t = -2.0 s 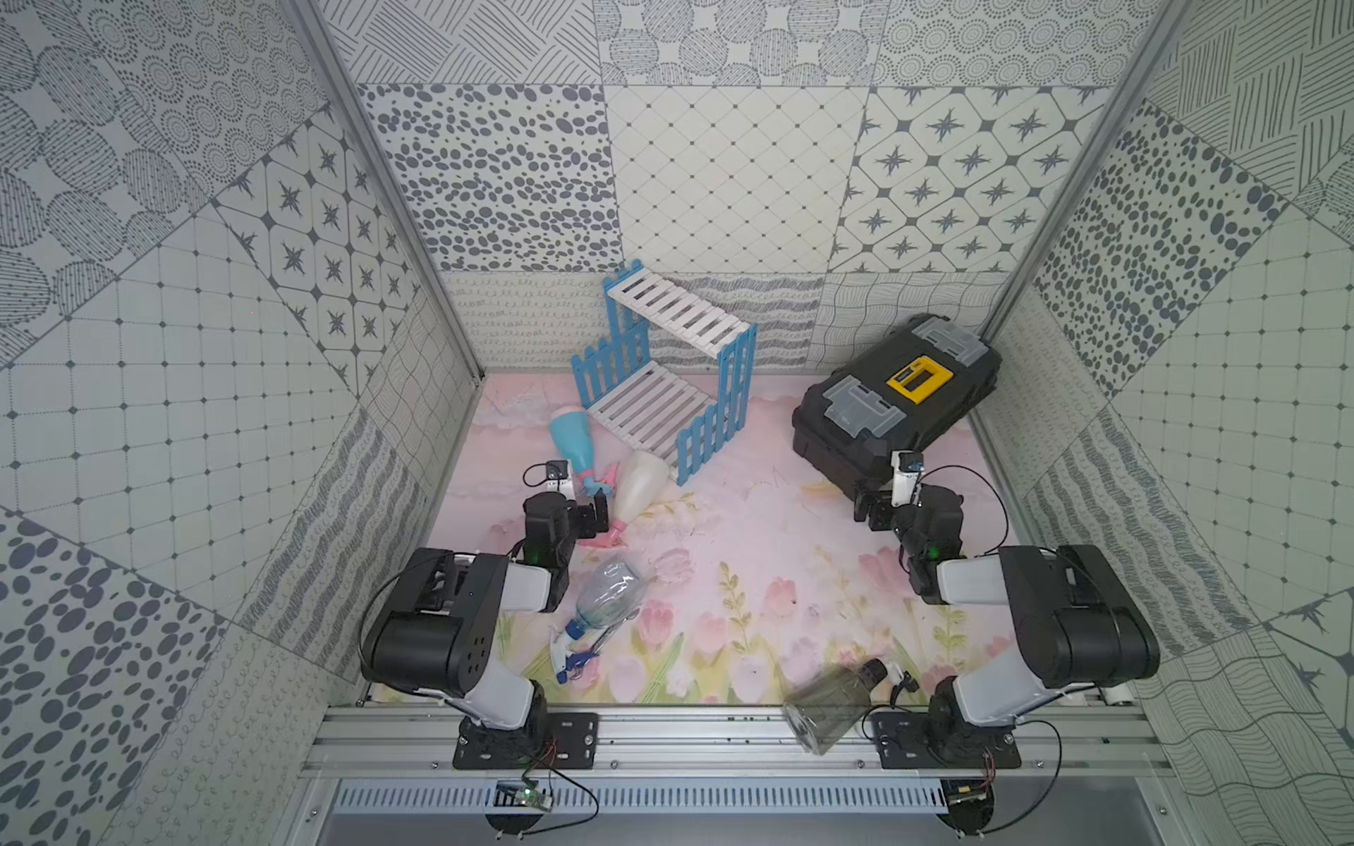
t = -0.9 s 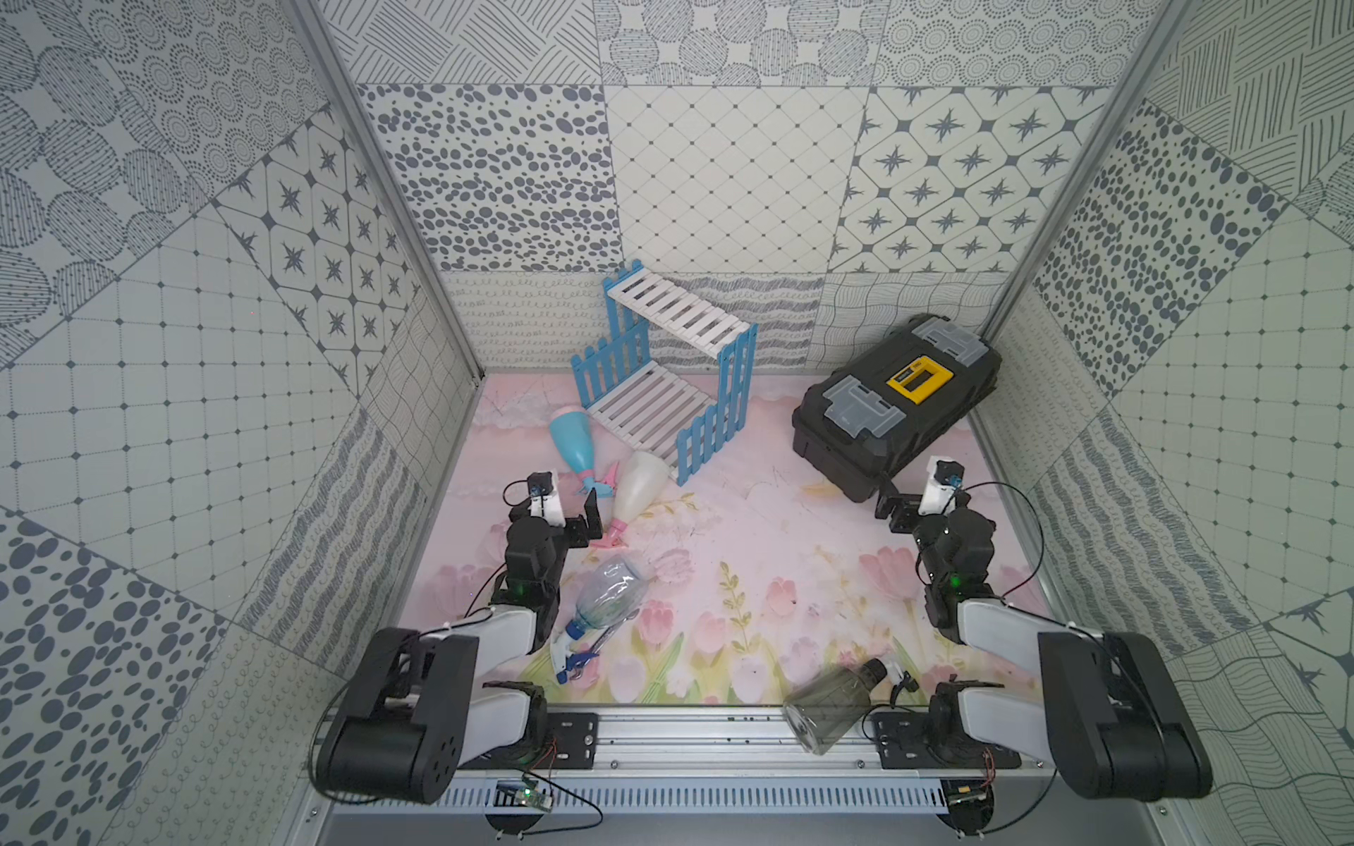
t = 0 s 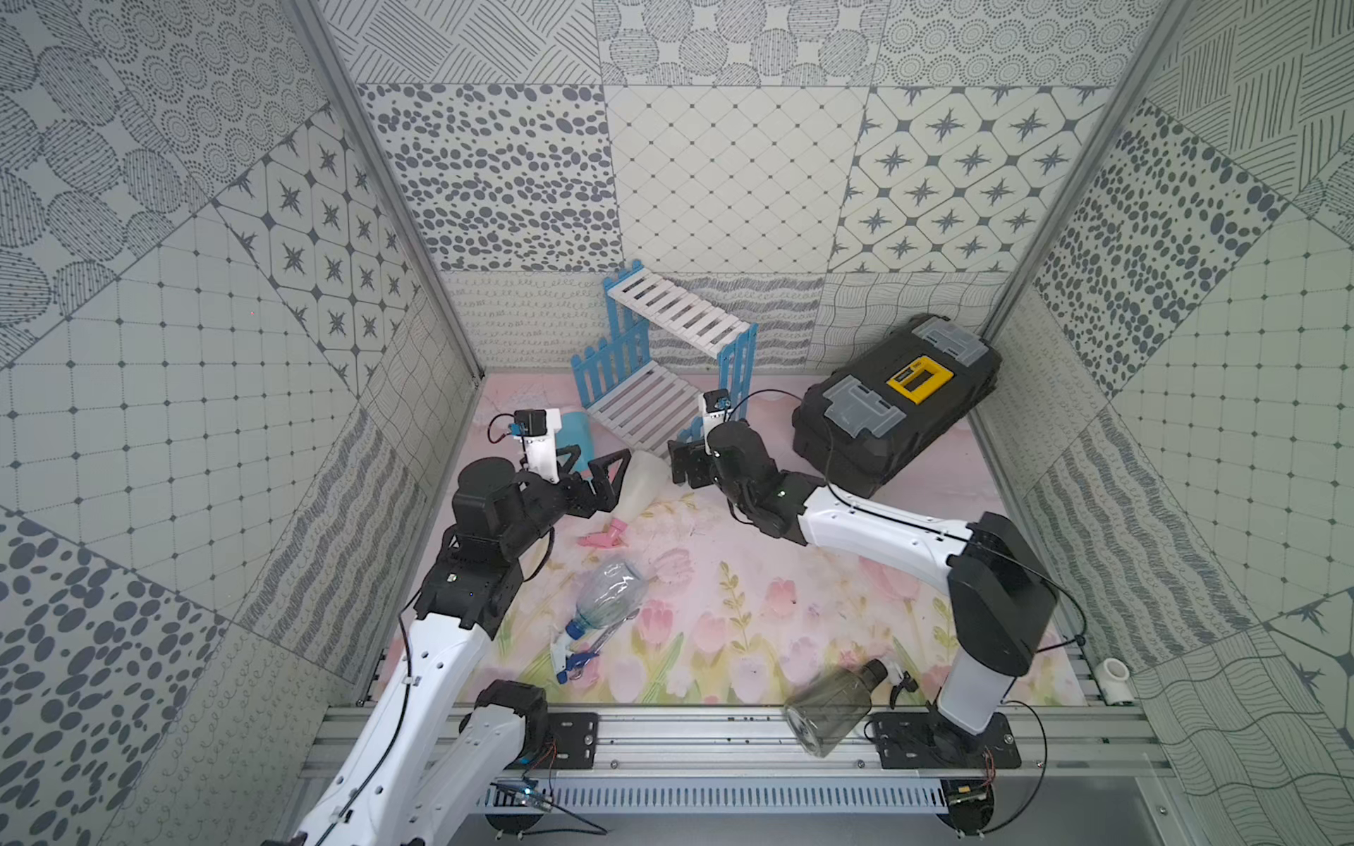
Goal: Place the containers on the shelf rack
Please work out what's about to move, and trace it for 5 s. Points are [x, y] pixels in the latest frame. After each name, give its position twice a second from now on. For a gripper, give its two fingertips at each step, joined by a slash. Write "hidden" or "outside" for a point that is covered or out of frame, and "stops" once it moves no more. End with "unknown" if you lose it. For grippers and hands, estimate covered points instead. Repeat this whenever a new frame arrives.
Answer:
blue and white shelf rack: [664, 372] [669, 371] [684, 382] [692, 398] stops
smoky gray spray bottle: [840, 704] [840, 704] [840, 704] [840, 704] [840, 704] [839, 706] [836, 710] [802, 661] [766, 604] [730, 543] [731, 537]
robot's left gripper: [579, 448]/[627, 453] [594, 484]/[638, 487] [597, 489]/[640, 492] [598, 491]/[641, 493] [652, 511]/[690, 526] [816, 612]/[848, 654] [855, 676]/[877, 742] [819, 650]/[830, 695] [748, 552]/[771, 588] [733, 517]/[761, 536] [746, 513]/[770, 530]
robot's right gripper: [672, 441]/[722, 430] [673, 418]/[717, 418] [752, 426]/[764, 426] [762, 438]/[769, 438] [744, 429]/[794, 421] [856, 499]/[905, 517] [878, 499]/[924, 522] [872, 502]/[916, 525] [856, 492]/[893, 513] [788, 476]/[797, 480] [766, 477]/[774, 478]

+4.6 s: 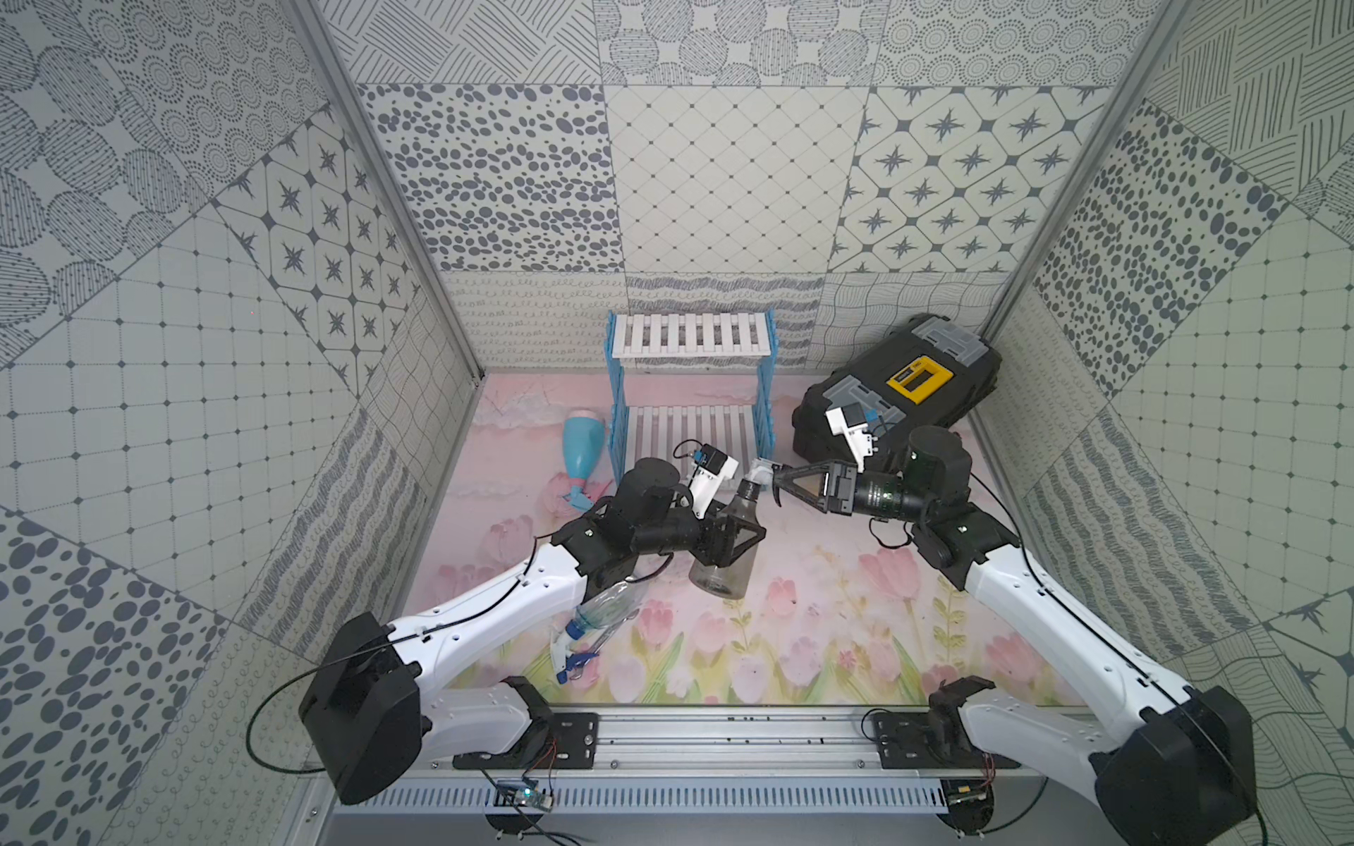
smoky gray spray bottle: [730, 537] [731, 537] [737, 536] [757, 474] [762, 396] [750, 320] [750, 303] stops
robot's left gripper: [738, 514]/[765, 533] [745, 513]/[770, 530] [735, 511]/[772, 534] [716, 501]/[751, 525] [650, 483]/[695, 519] [637, 485]/[685, 521] [638, 487]/[686, 523] [642, 488]/[688, 525] [642, 491]/[689, 528] [643, 491]/[689, 528] [637, 500]/[685, 531]
robot's right gripper: [775, 477]/[785, 479] [764, 477]/[772, 477] [766, 479]/[772, 479] [794, 462]/[803, 461] [791, 339]/[804, 336] [767, 281]/[781, 279] [754, 253]/[766, 251] [747, 259]/[760, 257] [754, 258]/[766, 256] [725, 268]/[784, 259] [754, 275]/[816, 263]

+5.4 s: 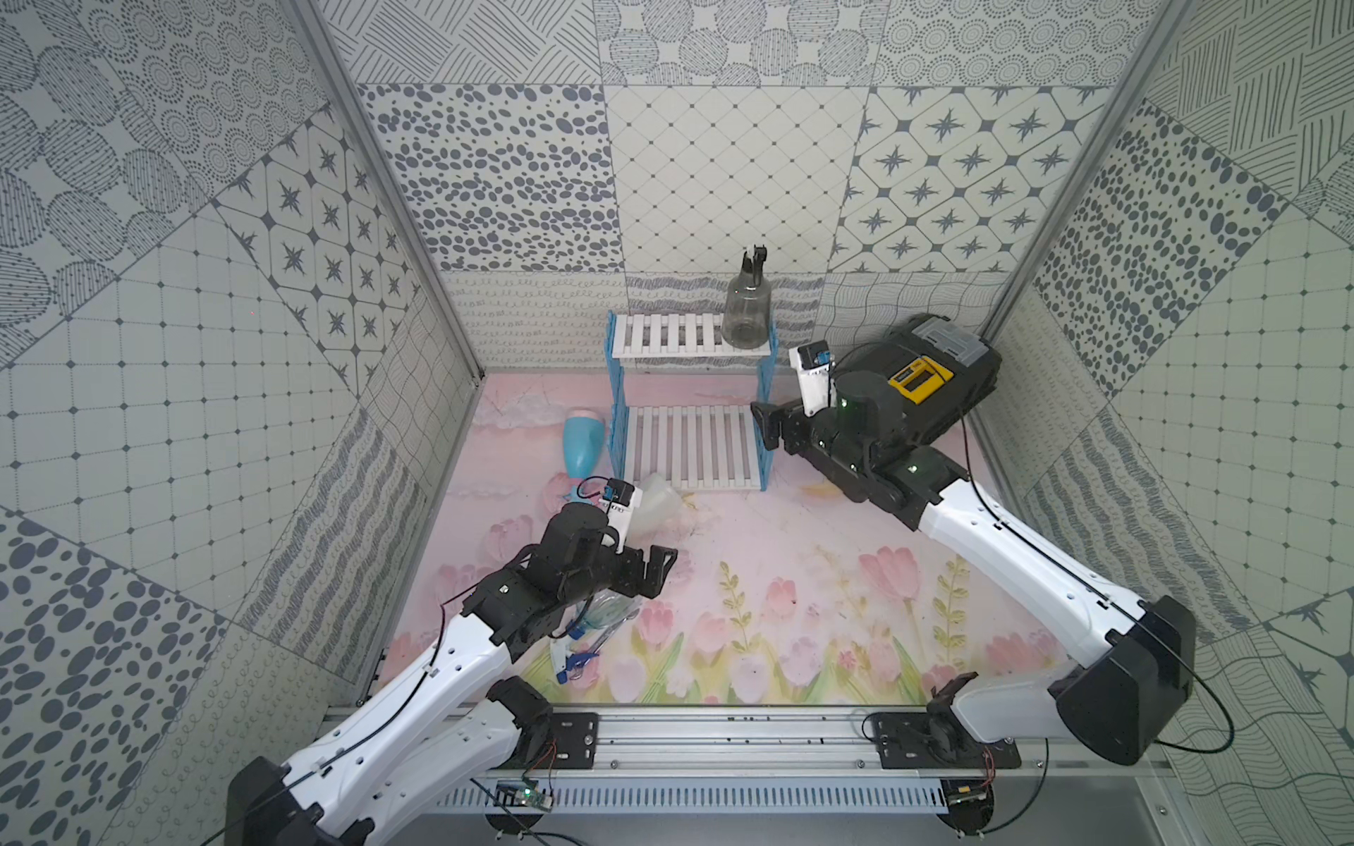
clear spray bottle with blue trigger: [601, 605] [592, 594] [613, 650] [621, 641] [615, 630] [611, 625] [618, 618] [671, 589] [683, 582] stops
metal wrench: [599, 641] [603, 641] [612, 671] stops
robot's left gripper: [626, 537]/[675, 554] [616, 569]/[668, 578] [608, 589]/[662, 603] [570, 601]/[627, 585] [541, 614]/[599, 586] [536, 623]/[595, 596] [540, 617]/[598, 592] [586, 601]/[635, 576] [643, 606]/[660, 576] [661, 579]/[666, 558] [657, 573]/[659, 554]
robot's right gripper: [752, 406]/[803, 387] [767, 476]/[810, 462] [751, 482]/[790, 465] [652, 605]/[675, 551] [623, 650]/[638, 591] [621, 656]/[634, 598] [633, 645]/[645, 597] [682, 605]/[702, 570] [685, 598]/[704, 567] stops

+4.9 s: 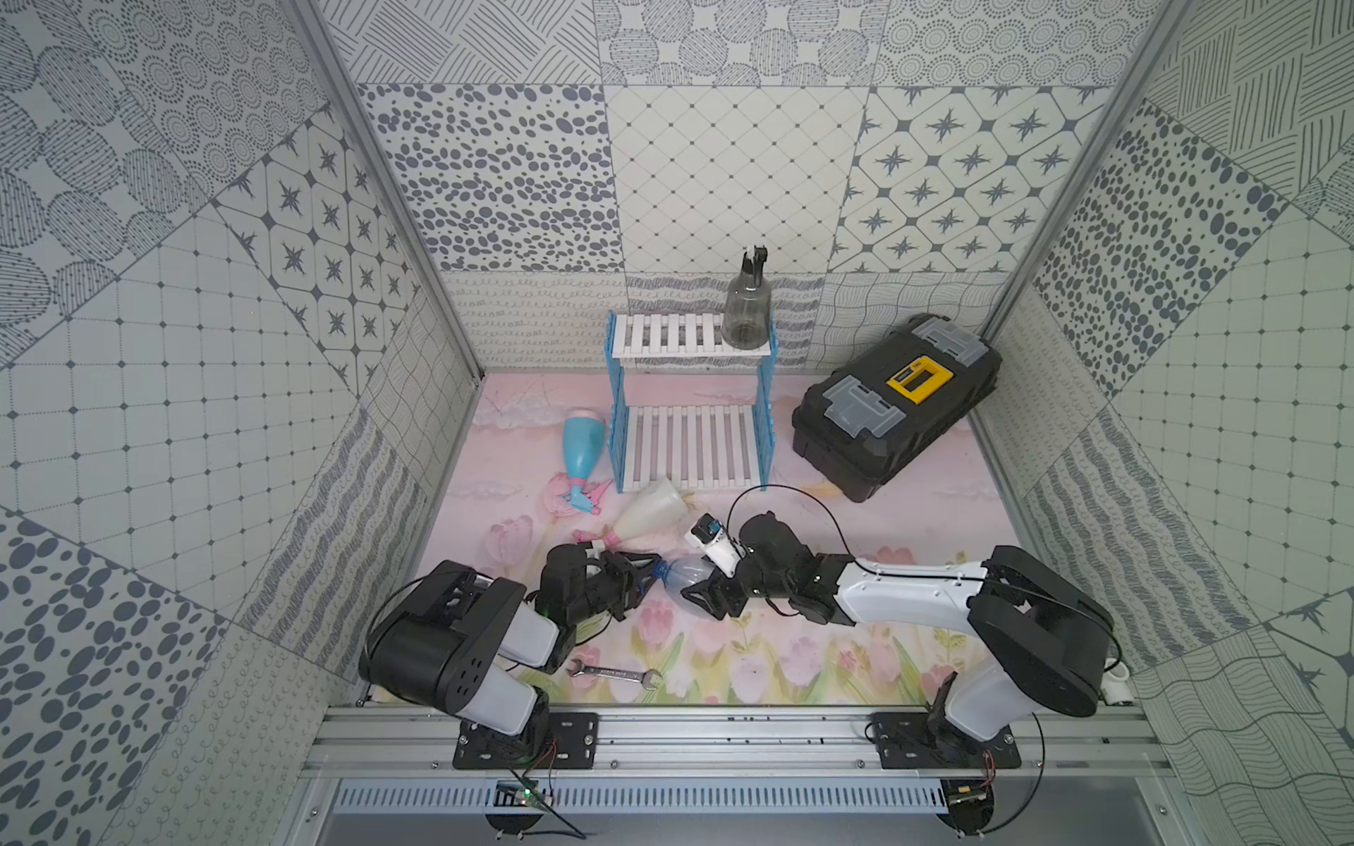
clear spray bottle with blue trigger: [683, 580] [681, 578] [679, 576] [679, 566] [658, 526] [631, 445] [630, 346] [642, 302] stops
robot's left gripper: [659, 573]/[661, 558] [643, 556]/[645, 538] [642, 561]/[643, 556] [641, 550]/[644, 546] [620, 509]/[624, 509] [594, 412]/[600, 413] [606, 309]/[614, 309] [626, 269]/[633, 269] [634, 273]/[641, 274] [637, 269]/[643, 270] [621, 268]/[656, 272]
robot's right gripper: [683, 595]/[702, 564] [680, 589]/[698, 560] [679, 587]/[702, 553] [696, 560]/[727, 518] [744, 502]/[780, 475] [772, 483]/[815, 450] [772, 483]/[817, 449] [771, 482]/[816, 450] [767, 483]/[812, 453] [760, 487]/[804, 458] [758, 488]/[802, 460]

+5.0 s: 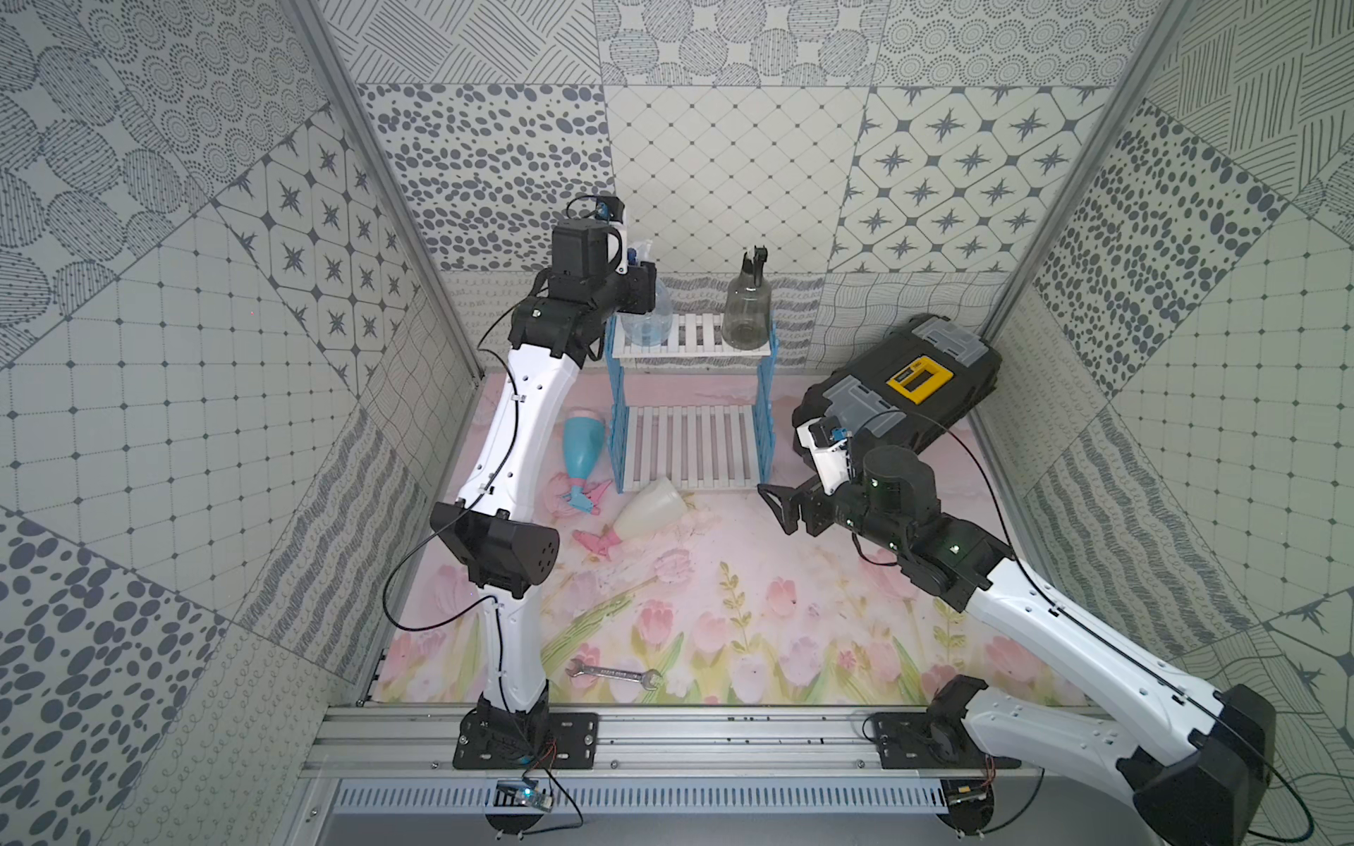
white spray bottle with pink trigger: [641, 516] [641, 516] [641, 516] [641, 516] [641, 516] [641, 516] [664, 522] [673, 510] stops
robot's left gripper: [618, 268]/[657, 272] [585, 280]/[647, 285] [558, 412]/[619, 412] [566, 535]/[618, 522] [563, 578]/[613, 558] [558, 576]/[607, 554] [550, 557]/[600, 534] [621, 520]/[648, 500] [639, 500]/[654, 485] [636, 496]/[643, 489] [626, 499]/[633, 492]
robot's right gripper: [758, 488]/[802, 460] [759, 488]/[803, 459] [709, 495]/[745, 457] [650, 524]/[669, 474] [644, 533]/[647, 481] [662, 541]/[654, 504] [689, 565]/[691, 526] [681, 545]/[698, 507] [674, 539]/[693, 502] stops

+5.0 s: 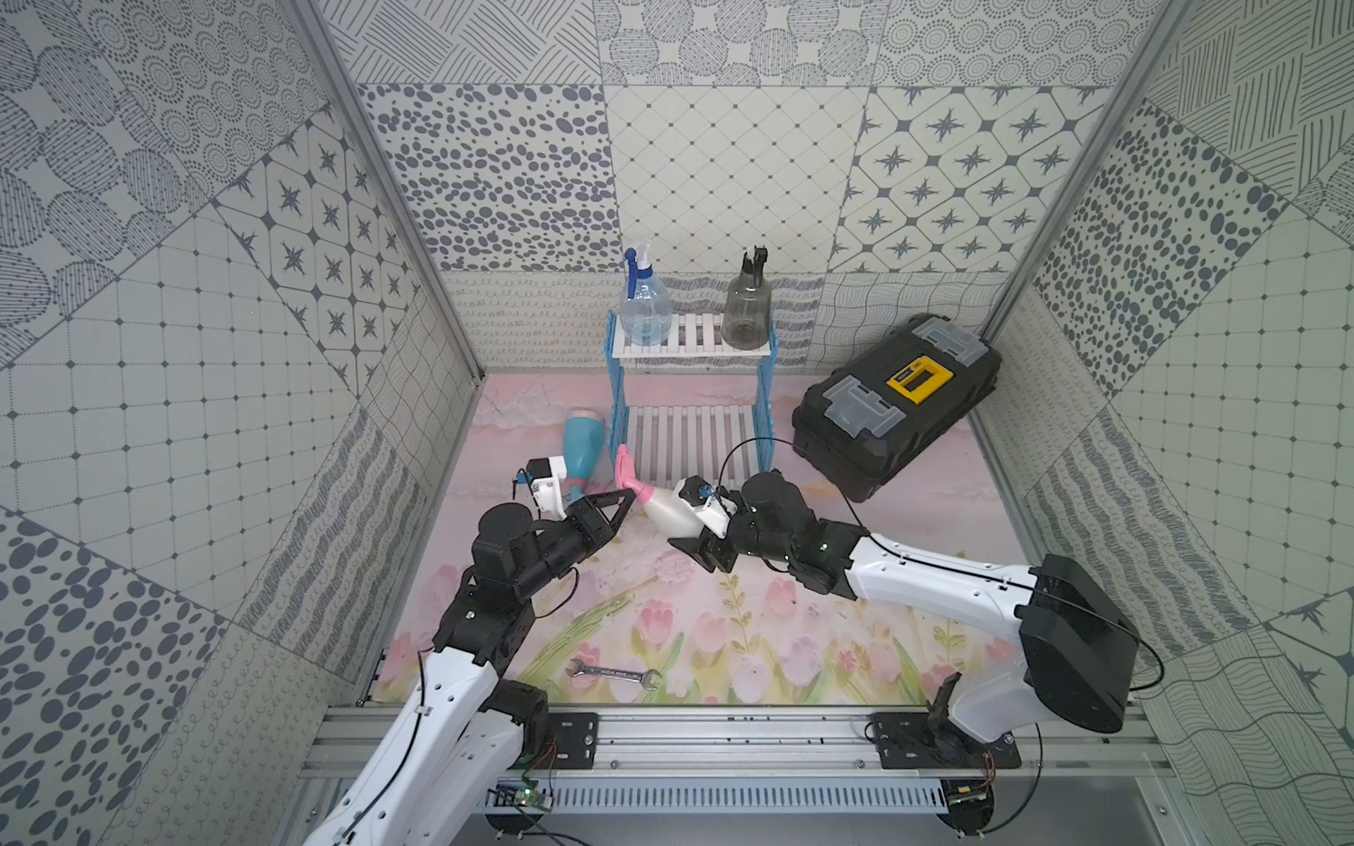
white spray bottle with pink trigger: [664, 505] [664, 512] [664, 512] [669, 536] [689, 569] [713, 595] [718, 609] [725, 591] [732, 544] hidden hidden
robot's left gripper: [626, 499]/[633, 492] [623, 499]/[628, 495] [623, 497]/[627, 494] [621, 494]/[626, 492] [662, 523]/[667, 525] [705, 542]/[709, 548] [719, 548]/[722, 554] [709, 541]/[725, 576] [627, 510]/[669, 535] [590, 504]/[640, 517] [583, 503]/[634, 513]
robot's right gripper: [670, 542]/[687, 506] [669, 550]/[686, 513] [669, 556]/[693, 506] [719, 520]/[747, 475] [743, 517]/[763, 471] [735, 546]/[741, 502] [736, 550]/[736, 537] [737, 551]/[738, 542] [737, 497]/[743, 489] [726, 428]/[735, 425] [729, 412]/[738, 411]

